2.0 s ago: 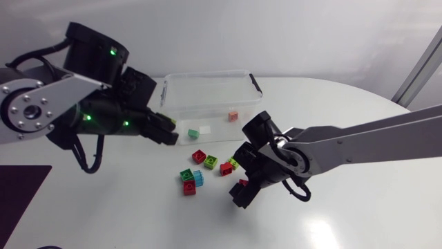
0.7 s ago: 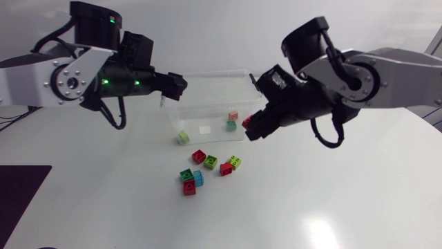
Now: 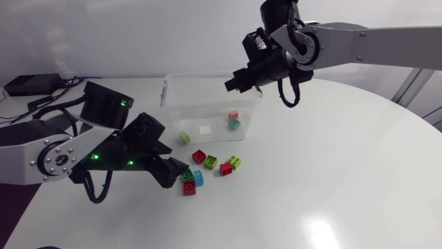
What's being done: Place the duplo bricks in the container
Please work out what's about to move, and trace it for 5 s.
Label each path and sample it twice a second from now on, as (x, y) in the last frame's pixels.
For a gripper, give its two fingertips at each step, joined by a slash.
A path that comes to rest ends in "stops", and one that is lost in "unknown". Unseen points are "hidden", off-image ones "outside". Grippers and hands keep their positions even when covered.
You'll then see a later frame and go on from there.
green duplo brick: (234, 124) (227, 122) stops
red duplo brick: (240, 86) (237, 121) (235, 129) stops
green duplo brick: (186, 176) (186, 176) (186, 176) (186, 176) (186, 175) (181, 152) (173, 115) (170, 90) (186, 116) (188, 117) (190, 117)
lime duplo brick: (234, 163) (234, 163) (234, 163) (234, 163) (234, 163) (234, 162) (235, 161) (237, 158) (249, 145) (241, 114) (233, 82)
robot's left gripper: (171, 157)/(188, 175) (165, 162)/(180, 179) (167, 179)/(179, 198) (176, 170)/(188, 189) (182, 171)/(192, 188) (183, 177)/(187, 184) (161, 135)/(167, 143) (171, 86)/(179, 91) (177, 83)/(192, 90) (161, 88)/(184, 100) (174, 145)/(193, 162)
robot's right gripper: (236, 84)/(245, 81) (226, 87)/(248, 79) (243, 93)/(270, 83) (249, 110)/(276, 99) (243, 140)/(269, 125) (237, 170)/(258, 155) (232, 169)/(251, 154) (235, 166)/(243, 158) (249, 153)/(256, 146) (247, 104)/(256, 99) (233, 88)/(242, 85)

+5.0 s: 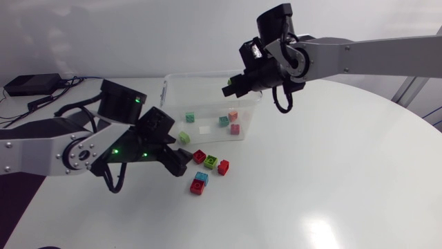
lime duplo brick: (233, 82) (235, 120) (231, 123) (231, 123) (231, 123) (231, 123) hidden (231, 123) stops
red duplo brick: (198, 187) hidden (198, 187) (198, 179) (182, 150) (178, 98) (185, 83) (189, 87) (193, 114) (194, 124) (194, 124)
red duplo brick: (223, 167) (223, 167) (223, 167) (223, 167) (223, 167) hidden hidden hidden (243, 86) (236, 83) (231, 91)
robot's left gripper: (174, 145)/(193, 162) (188, 173)/(205, 192) (189, 183)/(206, 200) (195, 191)/(202, 197) (175, 159)/(182, 165) (178, 99)/(186, 104) (182, 88)/(190, 91) (180, 86)/(197, 92) (164, 86)/(187, 96) (166, 131)/(184, 146) (180, 148)/(196, 163)
robot's right gripper: (233, 88)/(242, 85) (228, 93)/(248, 85) (240, 103)/(266, 92) (236, 156)/(259, 141) (221, 173)/(240, 156) (216, 169)/(230, 155) (220, 169)/(227, 161) (235, 153)/(242, 146) (246, 101)/(255, 95) (232, 80)/(241, 76) (226, 87)/(239, 82)

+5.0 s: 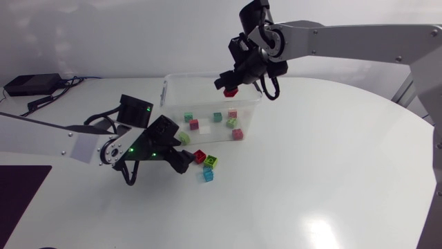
red duplo brick: (231, 91) (202, 129) (202, 129) (202, 129) hidden hidden hidden hidden hidden hidden hidden
red duplo brick: (199, 156) (199, 156) (199, 156) (198, 153) (160, 116) (174, 120) (188, 124) (200, 127) hidden hidden hidden
robot's left gripper: (180, 148)/(196, 163) (186, 155)/(200, 171) (189, 156)/(202, 171) (196, 155)/(201, 161) (160, 121)/(167, 126) (155, 84)/(163, 88) (175, 81)/(184, 85) (170, 80)/(191, 89) (148, 74)/(173, 83) (136, 72)/(161, 81) (134, 73)/(160, 83)
robot's right gripper: (226, 87)/(239, 82) (222, 92)/(247, 82) (221, 152)/(245, 136) (209, 176)/(230, 157) (200, 176)/(221, 159) (202, 178)/(217, 167) (206, 180)/(214, 175) (212, 180)/(218, 175) (198, 182)/(219, 167) (198, 182)/(220, 168) (194, 183)/(217, 174)

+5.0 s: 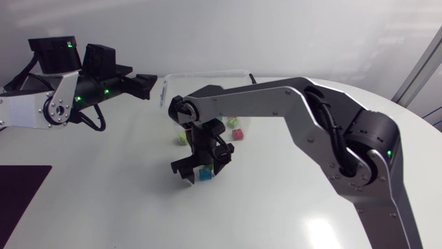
translucent blue duplo brick: (205, 174) (206, 174) (221, 135) (226, 90) (224, 103) (224, 126) stops
robot's left gripper: (134, 73)/(160, 83) (134, 77)/(160, 87) (131, 89)/(157, 100) (173, 134)/(193, 152) (195, 147)/(213, 166) (200, 148)/(216, 164) (199, 152)/(216, 167) (209, 164)/(215, 170) (196, 134)/(203, 140) (191, 81)/(199, 85) (176, 86)/(195, 96)
robot's right gripper: (194, 183)/(217, 174) (200, 176)/(212, 172) (215, 137)/(226, 135) (219, 90)/(229, 90) (220, 76)/(230, 76) (217, 83)/(242, 84) (233, 86)/(260, 88) (252, 95)/(279, 97) (265, 126)/(293, 125) (276, 152)/(305, 147) (298, 158)/(329, 150)

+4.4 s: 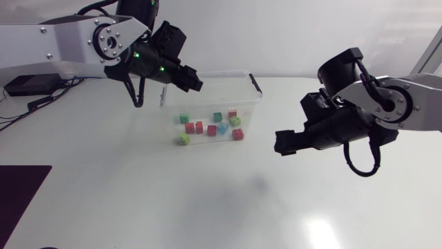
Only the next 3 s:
robot's left gripper: (190, 84)/(198, 88) (178, 89)/(196, 98) (137, 64)/(165, 75) (69, 78)/(108, 90) (30, 100)/(78, 111) (45, 137)/(88, 143) unknown
robot's right gripper: (274, 150)/(302, 146) (291, 161)/(322, 152) (324, 153)/(359, 145) (346, 154)/(385, 148) (358, 155)/(400, 150) (353, 154)/(394, 152) unknown

